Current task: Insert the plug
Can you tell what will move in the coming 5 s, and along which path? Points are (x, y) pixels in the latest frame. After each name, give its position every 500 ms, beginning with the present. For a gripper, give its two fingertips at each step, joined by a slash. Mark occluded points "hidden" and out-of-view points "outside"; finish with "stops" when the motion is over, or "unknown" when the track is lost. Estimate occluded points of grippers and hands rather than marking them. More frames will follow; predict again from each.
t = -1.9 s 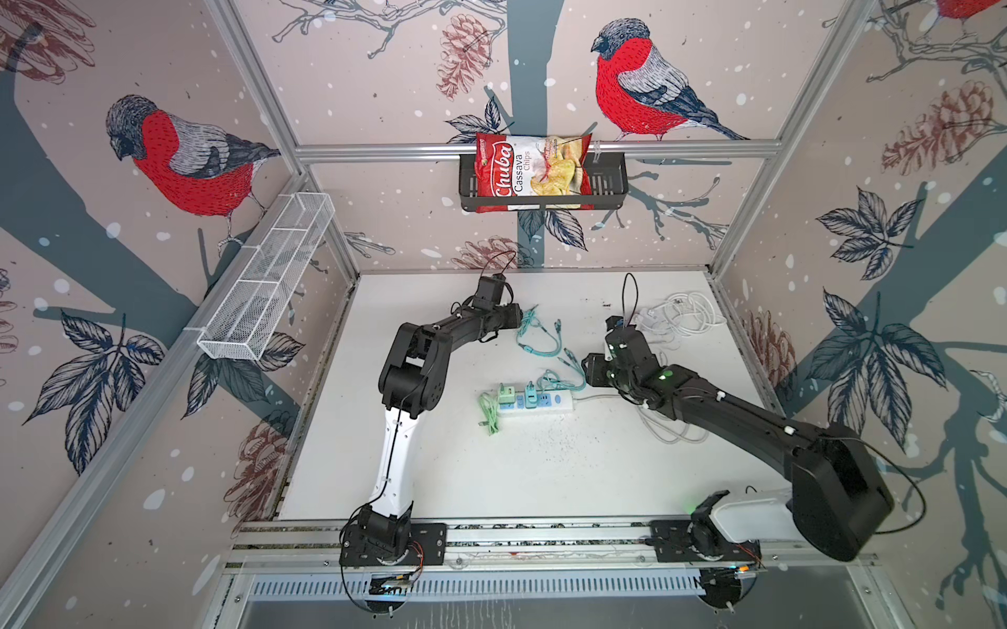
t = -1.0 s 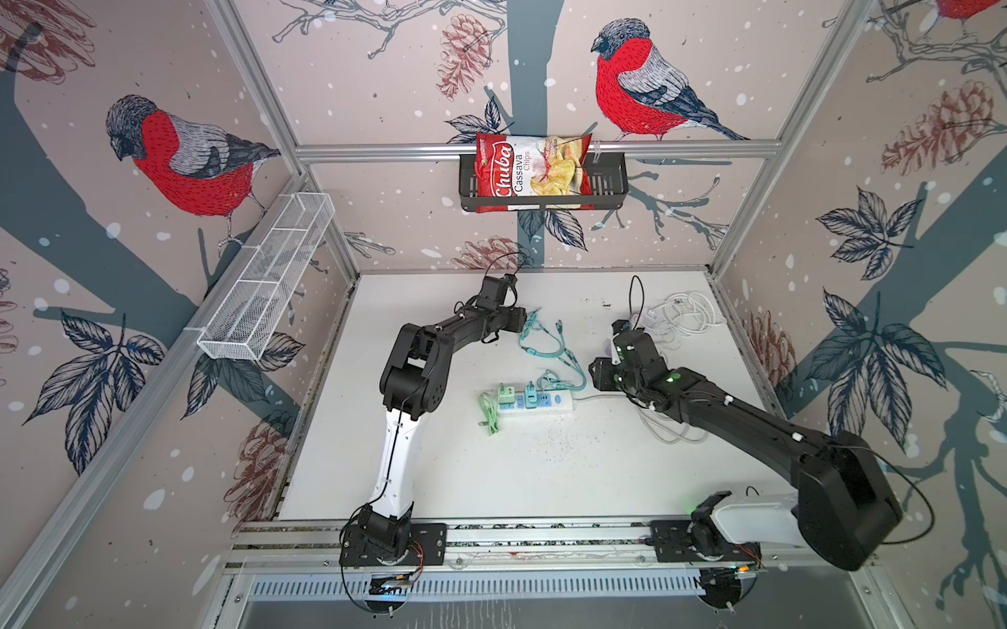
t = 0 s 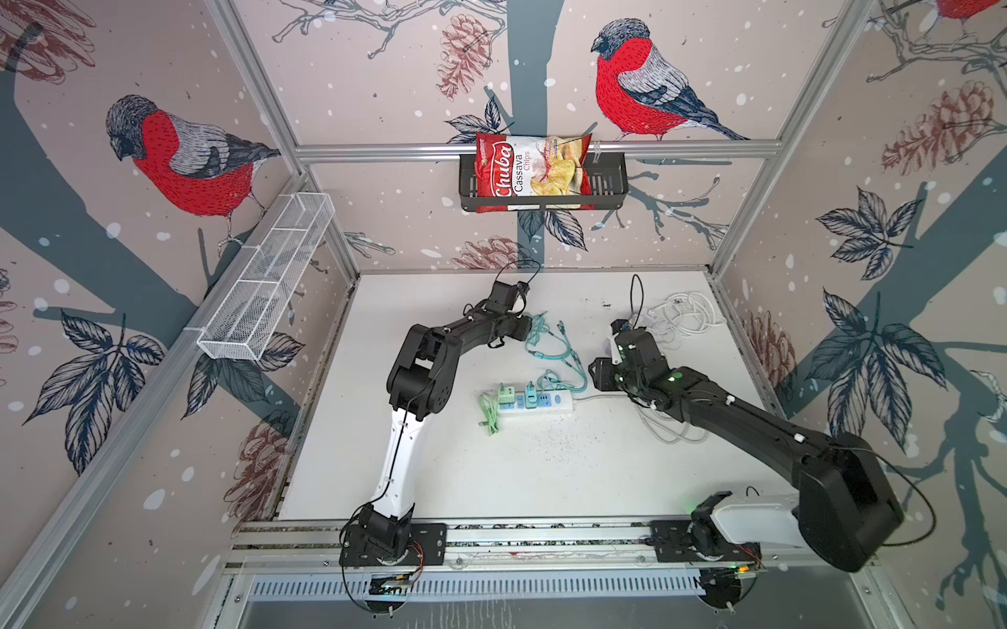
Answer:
robot's left gripper: (517, 322)/(532, 327) (521, 327)/(536, 333) (522, 326)/(536, 335) (527, 329)/(535, 334) (528, 327)/(539, 334) (555, 345)/(565, 353) (552, 334)/(566, 344) (525, 301)/(540, 309) (530, 301)/(544, 307) (528, 314)/(542, 319) (533, 330)/(545, 336)
robot's right gripper: (590, 368)/(607, 368) (589, 369)/(607, 369) (591, 368)/(608, 368) (592, 368)/(610, 368) (601, 367)/(619, 367) (605, 367)/(624, 368) (615, 365)/(634, 367) stops

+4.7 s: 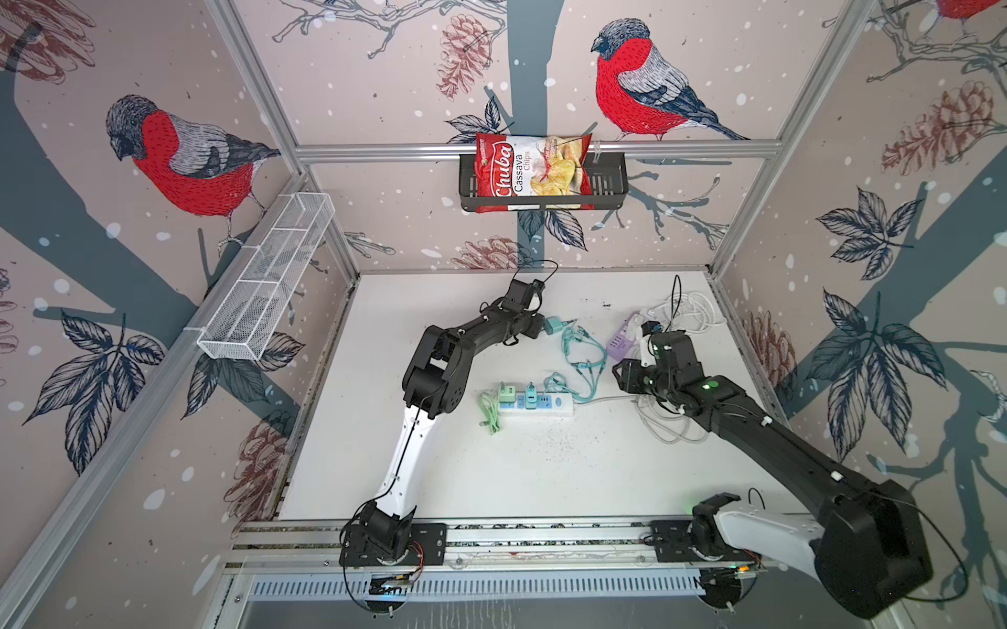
teal plug: (552, 326) (557, 331) (561, 336) (563, 337) (565, 338) (565, 338) (565, 338) (565, 338) (564, 331) (568, 316) (582, 329)
robot's left gripper: (530, 319)/(542, 325) (543, 341)/(554, 349) (540, 337)/(552, 344) (547, 332)/(561, 337) (552, 337)/(566, 341) (553, 340)/(567, 345) (554, 338)/(568, 343) (554, 337)/(568, 342) (551, 339)/(564, 345) (552, 318)/(566, 325) (575, 326)/(586, 338)
robot's right gripper: (614, 369)/(632, 371) (614, 370)/(632, 371) (615, 369)/(633, 371) (617, 370)/(635, 371) (618, 372)/(636, 373) (618, 372)/(636, 373) (618, 372)/(636, 373) (618, 372)/(636, 373) (617, 369)/(636, 371) (612, 350)/(630, 353) (622, 326)/(642, 328)

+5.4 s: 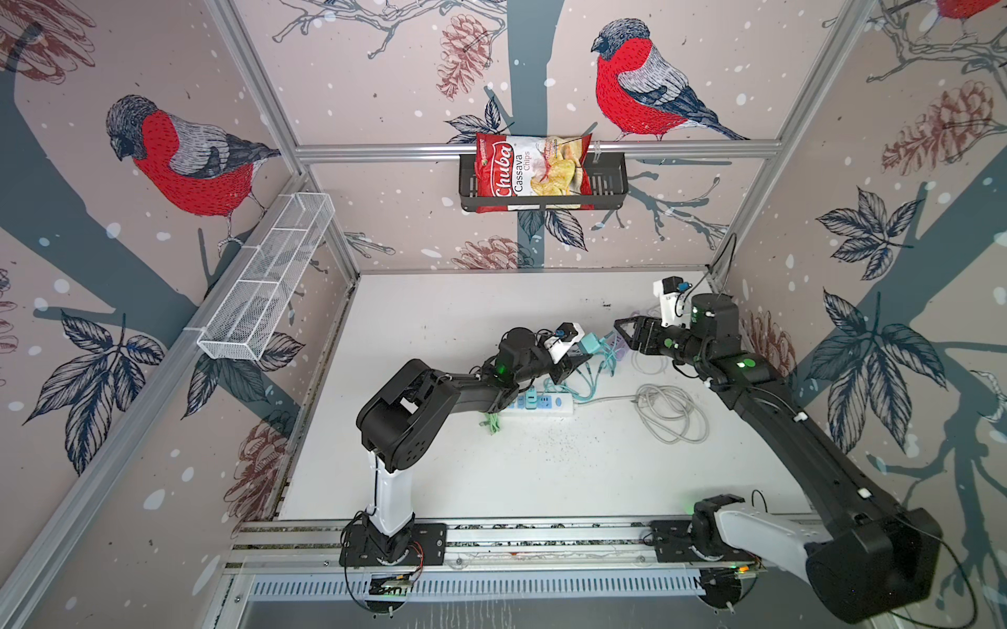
teal plug: (590, 343) (598, 348) (596, 351) (596, 352) (596, 352) (600, 350) (609, 345) (618, 356) (621, 374) (600, 380) (578, 376)
robot's left gripper: (583, 340)/(592, 355) (590, 344)/(598, 360) (590, 346)/(596, 363) (590, 348)/(596, 365) (589, 348)/(596, 365) (589, 348)/(595, 365) (579, 329)/(593, 356) (547, 329)/(567, 352) (503, 355)/(528, 369) (474, 382)/(499, 387) (449, 401)/(476, 400)
robot's right gripper: (616, 323)/(634, 325) (605, 335)/(622, 335) (596, 348)/(611, 347) (593, 355)/(606, 354) (594, 357)/(603, 356) (596, 357)/(602, 356) (609, 351)/(616, 351) (620, 359)/(628, 359) (616, 376)/(624, 375) (595, 383)/(603, 381) (577, 381)/(586, 379)

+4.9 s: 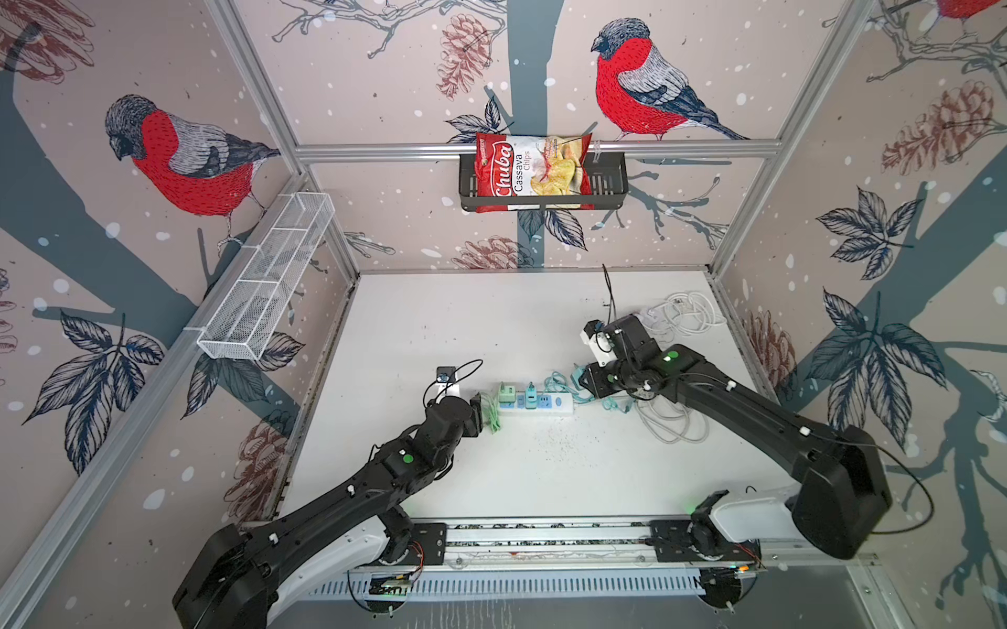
teal plug: (582, 377) (562, 370) (552, 379) (555, 384) (578, 374) (579, 372) (579, 369) (578, 376) (583, 374) (580, 362) (576, 370)
white power strip: (535, 403) (535, 403) (535, 403) (535, 403) (543, 386) stops
light green cable bundle: (489, 412) (489, 412) (489, 412) (500, 407) (515, 370) (519, 360) stops
robot's left gripper: (453, 397)/(479, 397) (443, 410)/(469, 408) (461, 421)/(481, 420) (480, 413)/(499, 413) (493, 384)/(507, 383) (496, 370)/(509, 370) (494, 376)/(507, 376) (495, 378)/(507, 378) (494, 378)/(506, 378) (492, 379)/(504, 379) (499, 384)/(511, 384)
robot's right gripper: (581, 382)/(589, 379) (561, 371)/(569, 367) (552, 384)/(559, 377) (553, 388)/(560, 381) (574, 372)/(581, 366) (576, 372)/(584, 367) (580, 367)/(588, 363) (573, 380)/(581, 376) (578, 379)/(585, 376) (582, 361)/(590, 359) (572, 377)/(579, 375)

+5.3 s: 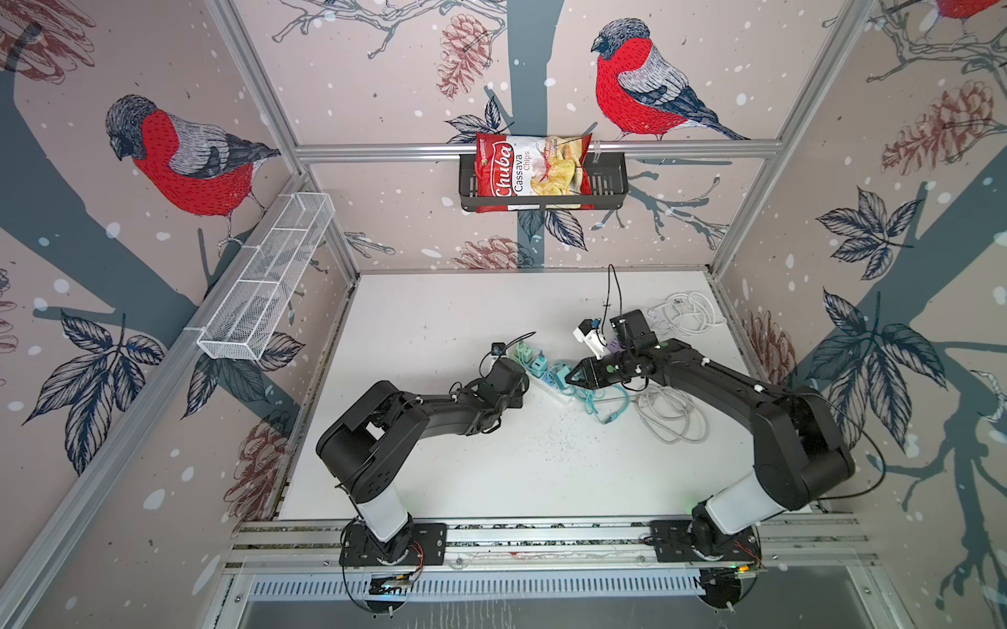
teal plug: (571, 377) (573, 377) (577, 377) (572, 390) (565, 400) (582, 374) (570, 372) (558, 370) stops
robot's left gripper: (503, 383)/(515, 383) (498, 376)/(511, 376) (485, 377)/(497, 377) (490, 375)/(503, 375) (502, 372)/(515, 373) (505, 369)/(518, 370) (495, 371)/(508, 372) (470, 371)/(484, 370) (463, 373)/(478, 371) stops
robot's right gripper: (566, 380)/(572, 379) (553, 390)/(557, 388) (579, 376)/(586, 375) (572, 389)/(579, 388) (561, 411)/(569, 408) (578, 378)/(586, 376) (559, 371)/(567, 367) (556, 372)/(564, 367) stops

